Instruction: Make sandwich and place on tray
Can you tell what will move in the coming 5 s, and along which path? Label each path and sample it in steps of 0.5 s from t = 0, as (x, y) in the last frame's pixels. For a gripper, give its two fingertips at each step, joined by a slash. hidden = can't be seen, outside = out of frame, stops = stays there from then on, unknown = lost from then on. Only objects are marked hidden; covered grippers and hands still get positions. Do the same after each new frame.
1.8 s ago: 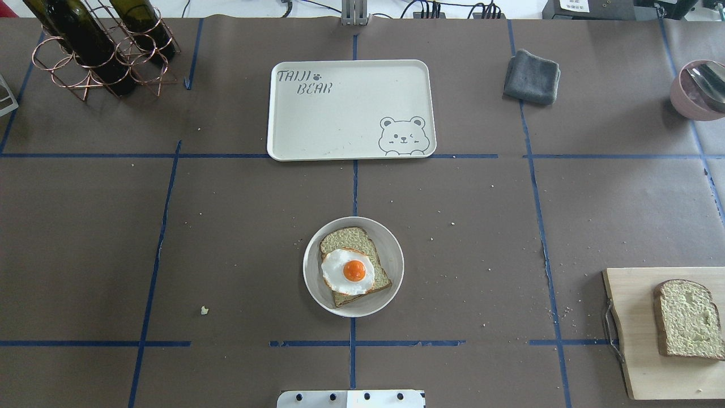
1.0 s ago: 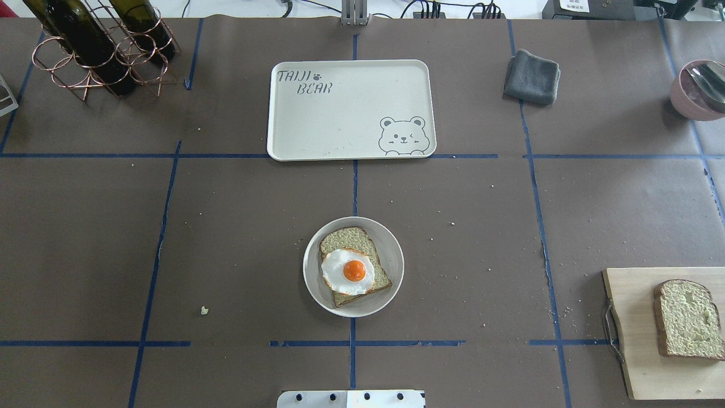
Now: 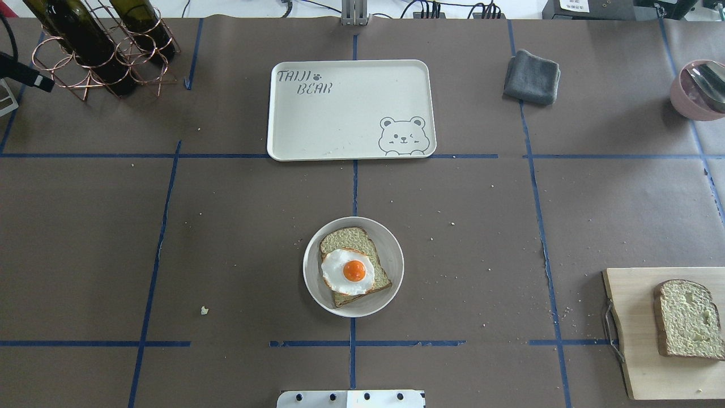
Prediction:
plain bread slice: (690, 320) (690, 320) (690, 320) (690, 320) (690, 320) (690, 320) (691, 320) (696, 322) (697, 323) (680, 318) (652, 289)
robot's left gripper: (13, 69)/(49, 86) (88, 89)/(125, 96) (111, 99)/(149, 104) (124, 104)/(162, 109) stops
robot's right gripper: outside outside (712, 203)/outside outside (710, 293)/outside (699, 309)/outside (702, 320)/outside (705, 323)/outside (710, 324)/(721, 325) (704, 318)/(709, 318) (686, 294)/(688, 294)

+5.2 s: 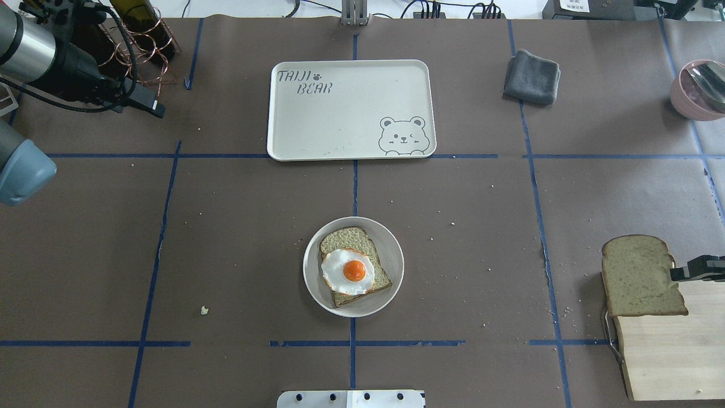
plain bread slice: (642, 277) (553, 220) (478, 214) (413, 243) (353, 269) (365, 259) stops
robot's left gripper: (124, 108)/(162, 113) (122, 110)/(160, 115) (121, 113)/(158, 117) (121, 114)/(157, 119) (121, 115)/(157, 120) (123, 115)/(159, 119) (147, 125)/(184, 128) (200, 158)/(240, 154) (253, 222)/(291, 216) (289, 260)/(305, 257) (298, 278)/(312, 276)
robot's right gripper: (674, 275)/(675, 275) (597, 211)/(599, 211) (461, 197)/(463, 197) (387, 250)/(389, 250) (379, 267)/(381, 267) (380, 248)/(388, 249) (378, 216)/(413, 225) (429, 173)/(473, 185) (500, 157)/(547, 157) (556, 148)/(602, 146) (567, 149)/(612, 146)

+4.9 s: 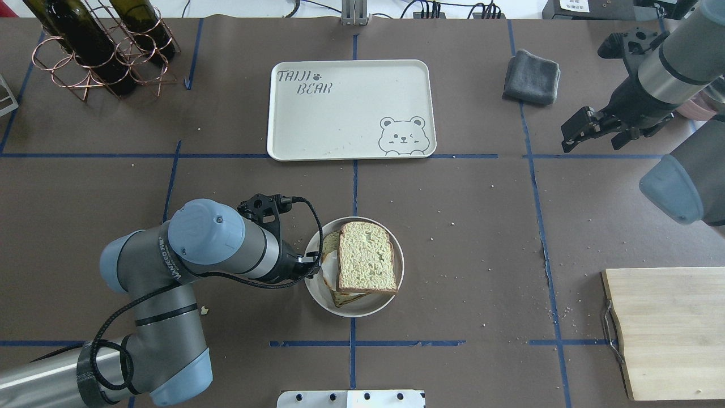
plain bread slice: (367, 258) (367, 258) (375, 261) (384, 260) (383, 201) (377, 122) (354, 86) stops
round white plate: (353, 266) (353, 266) (361, 267) (370, 264) (369, 208) (364, 133) (346, 99) stops
bread slice with egg topping: (355, 266) (355, 266) (361, 267) (368, 264) (368, 210) (363, 136) (346, 102) stops
fried egg: (349, 272) (349, 272) (355, 272) (364, 269) (363, 213) (360, 138) (345, 102) stops
robot's left gripper: (297, 275)/(311, 273) (304, 280)/(315, 279) (309, 279)/(311, 278) (321, 271)/(323, 271) (322, 222)/(323, 221) (327, 157)/(328, 155) (317, 129)/(318, 128) (312, 133)/(321, 121) (272, 142)/(301, 116) (197, 110)/(236, 97) (90, 95)/(134, 86)
robot's right gripper: (566, 148)/(612, 146) (568, 150)/(614, 147) (568, 151)/(613, 148) (573, 154)/(619, 151) (594, 157)/(640, 154) (660, 160)/(706, 151) (708, 164)/outside (717, 155)/outside (717, 146)/outside outside outside

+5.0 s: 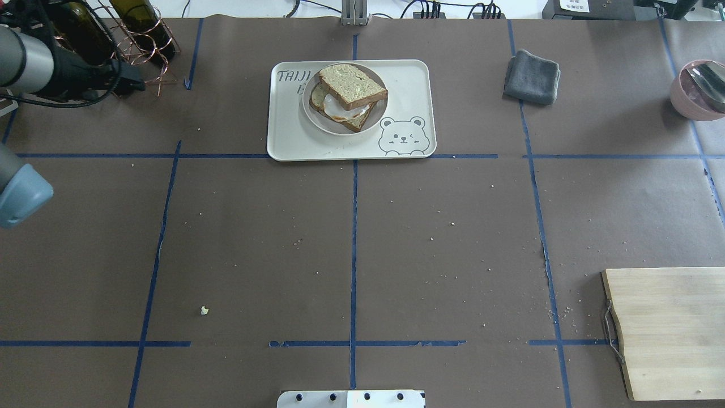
robot's left gripper: (80, 94)/(124, 86) outside outside outside outside outside outside stops

